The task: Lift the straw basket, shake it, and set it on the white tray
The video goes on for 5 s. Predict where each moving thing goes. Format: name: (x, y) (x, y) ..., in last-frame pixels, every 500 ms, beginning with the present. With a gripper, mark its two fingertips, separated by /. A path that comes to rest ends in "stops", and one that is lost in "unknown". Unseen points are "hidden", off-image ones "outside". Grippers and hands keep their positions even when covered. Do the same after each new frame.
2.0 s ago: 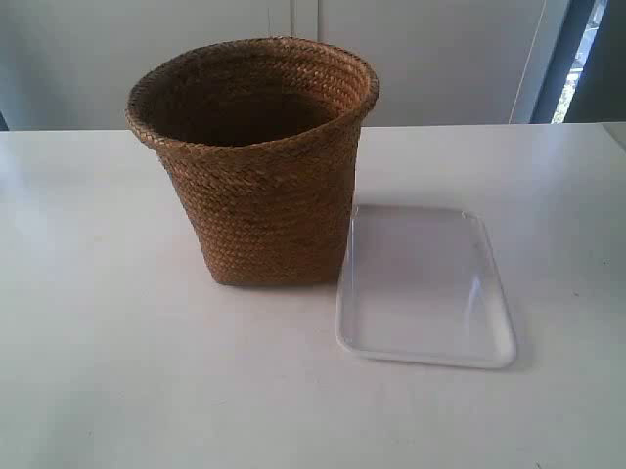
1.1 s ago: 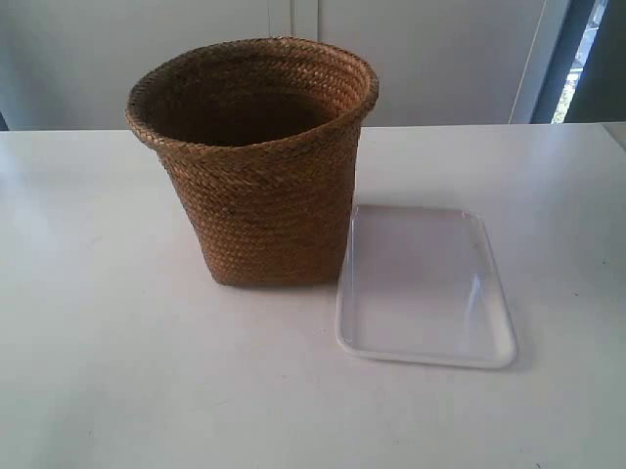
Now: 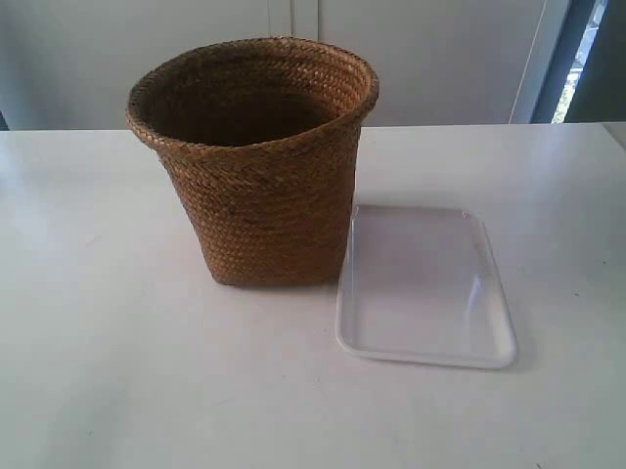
robot's left gripper: outside outside outside outside outside (23, 71)/(50, 56) (37, 85)/(80, 62) (62, 106)/(103, 86) (81, 109)/(119, 88) (80, 109)/(118, 90) (72, 90)/(111, 70)
robot's right gripper: outside outside outside outside (573, 33)/(573, 33) (471, 38)/(512, 45) (432, 12)/(498, 32) (394, 12)/(460, 41) (383, 30)/(447, 59) (384, 25)/(447, 53) outside/(418, 12)

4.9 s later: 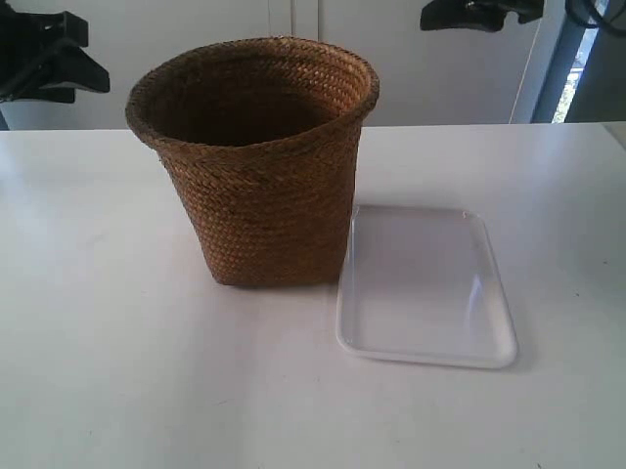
woven straw basket: (255, 160) (255, 160) (255, 160) (255, 160) (255, 159) (255, 158) (227, 139) (191, 116) (180, 97) (225, 123) (251, 129)
robot's left gripper: (75, 97)/(114, 77) (68, 86)/(107, 67) (74, 91)/(122, 63) (105, 116)/(149, 85) (136, 148)/(180, 122) (164, 129)/(175, 118) (99, 70)/(114, 61) (53, 41)/(71, 33) (52, 11)/(69, 3) (73, 83)/(89, 74) (107, 94)/(122, 85)
robot's right gripper: outside/(419, 22) (358, 8)/(414, 43) outside/(409, 26) (303, 56)/(370, 71) (321, 109)/(385, 118) (342, 122)/(366, 126) (312, 83)/(339, 84) (287, 86)/(316, 86) (295, 54)/(325, 54) (362, 101)/(394, 97) (378, 113)/(412, 103)

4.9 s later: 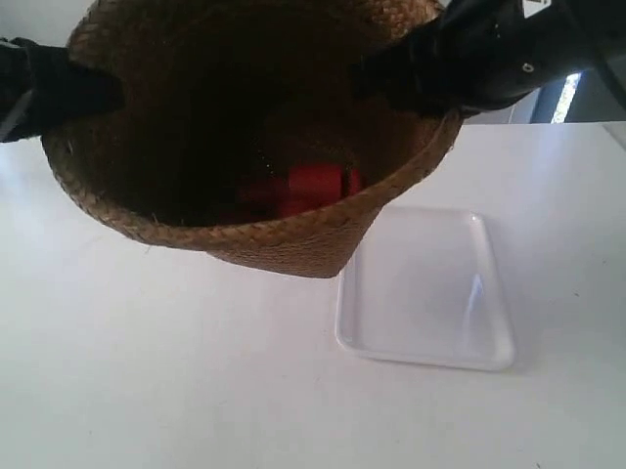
woven straw basket: (251, 124) (248, 149) (242, 168) (226, 180) (220, 186) (243, 176) (241, 180) (240, 185) (237, 120) (235, 120) (239, 185)
red cylinders: (293, 203) (287, 231) (284, 256) (275, 276) (267, 281) (288, 269) (283, 275) (278, 281) (279, 194) (272, 198) (264, 282)
robot's left gripper: (97, 86)/(112, 77) (121, 115)/(137, 108) (141, 137)/(158, 134) (87, 171)/(106, 170) (94, 128)/(112, 123) (123, 147)/(140, 144) (93, 104)/(111, 101) (95, 125)/(113, 121) (88, 123)/(106, 118) (72, 121)/(90, 116) (81, 133)/(99, 128)
robot's right gripper: (384, 103)/(418, 95) (355, 189)/(388, 177) (362, 205)/(395, 193) (341, 197)/(373, 187) (343, 185)/(375, 176) (357, 184)/(390, 175) (363, 143)/(397, 134) (367, 166)/(401, 157) (366, 158)/(399, 149) (369, 160)/(403, 155) (373, 180)/(406, 172)

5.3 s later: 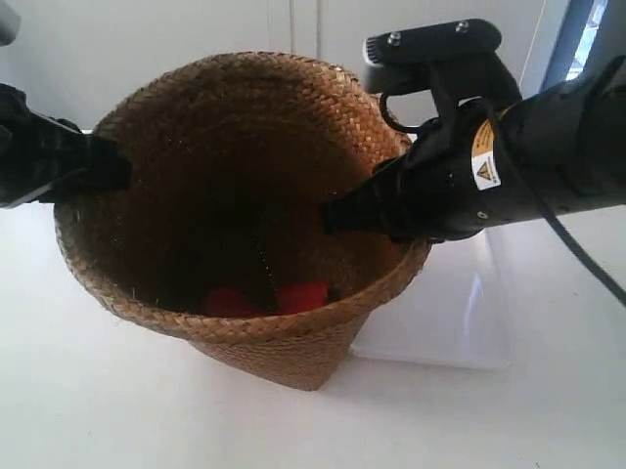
woven straw basket: (245, 217) (231, 126) (245, 180) (244, 173) (241, 171) (237, 188) (241, 180) (247, 160) (242, 162) (246, 182) (251, 186)
red cylinders: (266, 313) (284, 156) (265, 272) (271, 276) (266, 278) (254, 291) (270, 275) (295, 242) (279, 264) (290, 282) (292, 284)
robot's left gripper: (115, 166)/(132, 162) (89, 70)/(107, 65) (119, 125)/(137, 121) (107, 98)/(124, 94) (111, 127)/(128, 125) (113, 135)/(131, 133) (103, 100)/(121, 97) (97, 87)/(115, 83) (107, 109)/(125, 108) (117, 150)/(135, 148) (119, 156)/(136, 154)
robot's right gripper: (362, 216)/(393, 208) (343, 135)/(376, 126) (354, 197)/(385, 188) (360, 159)/(393, 150) (359, 215)/(390, 206) (358, 216)/(390, 208) (363, 162)/(398, 155) (373, 180)/(407, 171) (361, 198)/(393, 188) (358, 208)/(389, 198) (364, 213)/(395, 203)

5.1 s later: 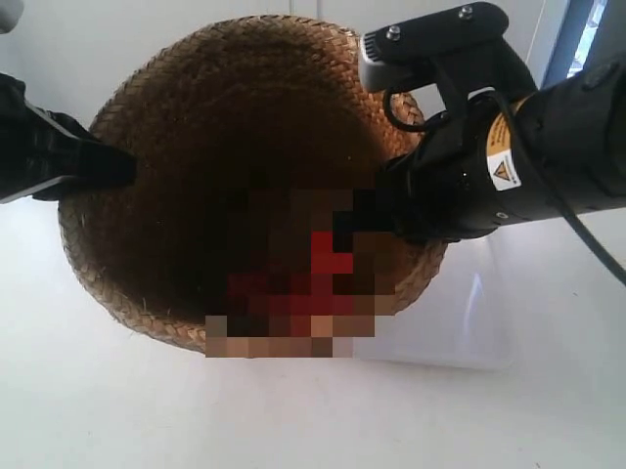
woven straw basket: (251, 187) (250, 176) (256, 157) (264, 135) (257, 176) (261, 187) (262, 177) (260, 149) (316, 128) (389, 109) (434, 138)
red cylinders: (292, 284) (296, 278) (304, 217) (313, 143) (277, 293) (284, 304) (282, 289) (279, 247) (320, 225) (376, 209) (413, 234)
robot's left gripper: (120, 158)/(137, 157) (115, 138)/(132, 136) (119, 154)/(136, 153) (95, 84)/(112, 79) (115, 130)/(132, 126) (122, 138)/(138, 134) (125, 144)/(142, 141) (110, 107)/(127, 104) (115, 114)/(132, 109) (248, 78)/(264, 68) (300, 129)/(316, 119)
robot's right gripper: (370, 213)/(401, 202) (360, 202)/(391, 191) (365, 228)/(395, 217) (389, 161)/(422, 149) (387, 226)/(420, 214) (389, 226)/(422, 215) (387, 238)/(419, 227) (396, 152)/(430, 141) (415, 159)/(449, 146) (506, 98)/(540, 83) (546, 126)/(578, 111)

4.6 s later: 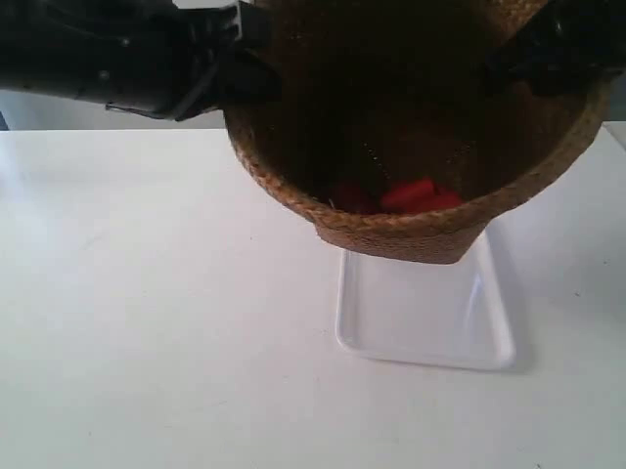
woven straw basket: (416, 106) (438, 147) (442, 166) (443, 168) (444, 169) (441, 170) stops
red cylinders: (396, 206) (417, 240) (431, 256) (433, 258) (434, 259) hidden hidden hidden hidden hidden hidden
robot's left gripper: (270, 84)/(286, 73) (302, 136)/(317, 126) (323, 146)/(338, 137) (329, 155)/(343, 145) (319, 159)/(357, 135) (315, 167)/(369, 136) (310, 171)/(377, 135) (300, 133)/(372, 97) (289, 57)/(347, 24) (249, 95)/(252, 95) (81, 228)/(84, 229)
robot's right gripper: (528, 90)/(562, 74) (545, 134)/(575, 120) (533, 161)/(560, 146) (533, 155)/(559, 139) (526, 159)/(552, 142) (518, 166)/(566, 133) (516, 132)/(581, 91) (530, 68)/(608, 29) (554, 0)/outside (604, 12)/(605, 12) outside

